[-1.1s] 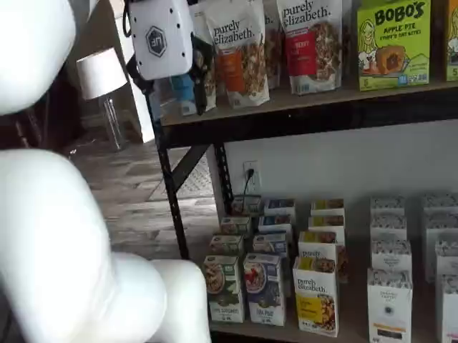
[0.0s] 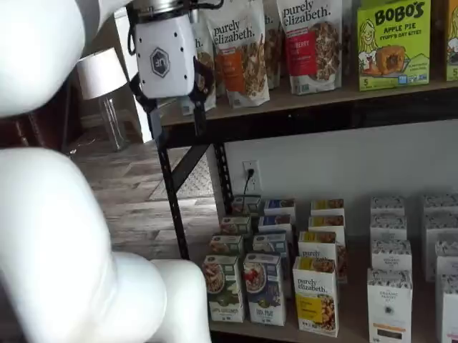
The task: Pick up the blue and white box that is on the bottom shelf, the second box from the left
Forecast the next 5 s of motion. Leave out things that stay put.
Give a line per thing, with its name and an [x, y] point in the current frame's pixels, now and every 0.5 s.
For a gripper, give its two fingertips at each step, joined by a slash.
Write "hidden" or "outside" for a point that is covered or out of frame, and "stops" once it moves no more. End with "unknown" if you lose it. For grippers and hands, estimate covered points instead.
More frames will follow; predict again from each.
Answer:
gripper: [158, 132]/[199, 130] [170, 156]/[208, 154] [181, 178]/[218, 176] [189, 202]/[223, 199] [190, 212]/[223, 210] [197, 214]/[228, 212] [202, 224]/[232, 223] [199, 238]/[228, 237] [202, 247]/[231, 247] [210, 250]/[238, 251] [215, 260]/[242, 260]

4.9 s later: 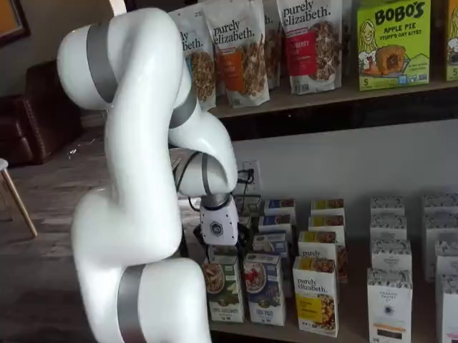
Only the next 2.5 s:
gripper: [213, 258]/[241, 259] [220, 264]/[246, 264] [224, 270]/[250, 269] [229, 272]/[255, 271] [231, 266]/[257, 266] [231, 263]/[256, 263]

